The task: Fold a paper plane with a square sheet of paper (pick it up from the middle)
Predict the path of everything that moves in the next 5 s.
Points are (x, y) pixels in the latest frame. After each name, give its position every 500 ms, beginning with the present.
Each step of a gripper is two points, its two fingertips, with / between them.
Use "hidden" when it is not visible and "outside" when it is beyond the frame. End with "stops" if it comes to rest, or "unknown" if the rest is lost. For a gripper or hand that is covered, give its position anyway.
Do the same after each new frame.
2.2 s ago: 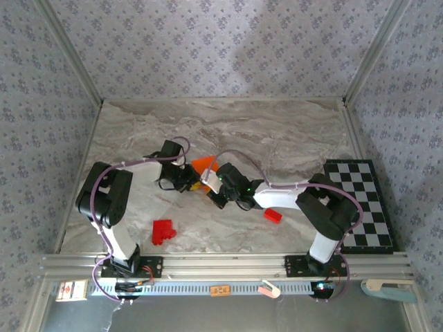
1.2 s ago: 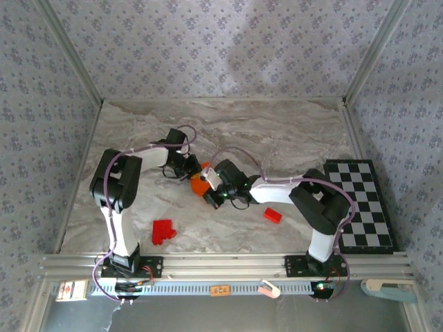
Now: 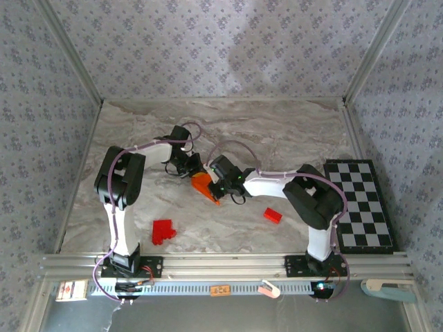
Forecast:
robot's left gripper: (202, 174)/(203, 174) (202, 174)/(203, 174) (202, 174)/(203, 174) (191, 167)/(194, 164) (193, 180)/(195, 177) (202, 183)/(203, 181) (203, 186)/(203, 185) (201, 189)/(202, 188) stops

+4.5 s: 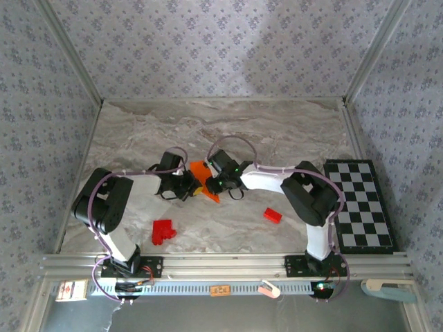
robot's right gripper: (210, 186)/(214, 185) (212, 184)/(215, 184) (210, 194)/(211, 194) (210, 196)/(211, 196) (211, 197)/(212, 197) (218, 204)/(219, 204) (216, 197)/(217, 197) stops

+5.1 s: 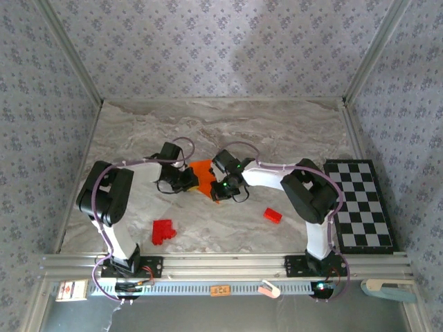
robot's left gripper: (197, 186)/(198, 186) (183, 179)/(185, 178) (169, 171)/(181, 161) (167, 176)/(183, 161) (177, 180)/(190, 166) (191, 187)/(199, 177) (193, 186)/(199, 179) (194, 186)/(199, 180) (197, 184)/(201, 180) (199, 182)/(201, 180) (199, 178)/(199, 178)
robot's right gripper: (216, 199)/(216, 199) (215, 198)/(216, 198) (207, 178)/(213, 177) (204, 183)/(210, 182) (210, 184)/(216, 184) (211, 184)/(216, 183) (211, 183)/(217, 183) (212, 183)/(217, 183) (212, 183)/(217, 183) (212, 183)/(217, 183) (214, 178)/(223, 175)

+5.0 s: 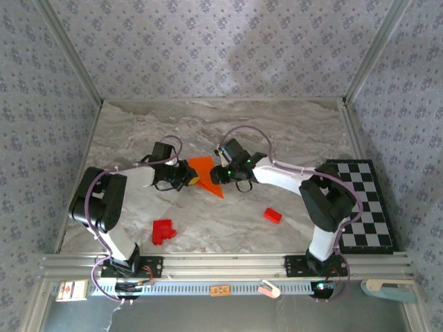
robot's left gripper: (199, 178)/(199, 178) (198, 175)/(198, 175) (197, 176)/(197, 176) (197, 176)/(197, 176) (197, 176)/(197, 176) (187, 171)/(192, 164) (185, 174)/(188, 169) (195, 180)/(197, 177) (198, 181)/(200, 178) stops
robot's right gripper: (214, 177)/(223, 175) (209, 190)/(217, 184) (211, 188)/(215, 184) stops

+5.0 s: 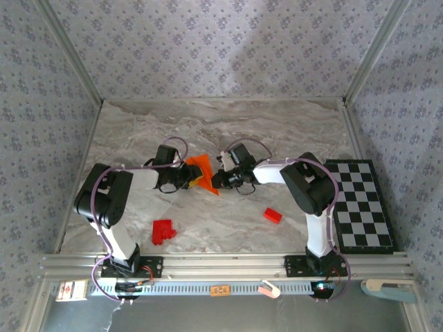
robot's left gripper: (198, 180)/(203, 176) (198, 180)/(206, 173) (198, 181)/(207, 174) (198, 182)/(208, 175) (197, 183)/(208, 175) (198, 182)/(208, 174) (199, 178)/(209, 171) (201, 178)/(208, 173) (201, 179)/(207, 176) (201, 178)/(207, 174) (202, 167)/(206, 165)

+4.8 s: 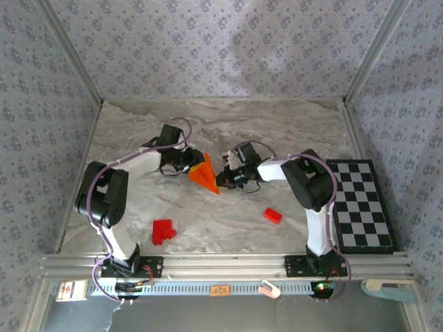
robot's left gripper: (199, 167)/(204, 162) (205, 170)/(207, 169) (207, 172)/(209, 171) stops

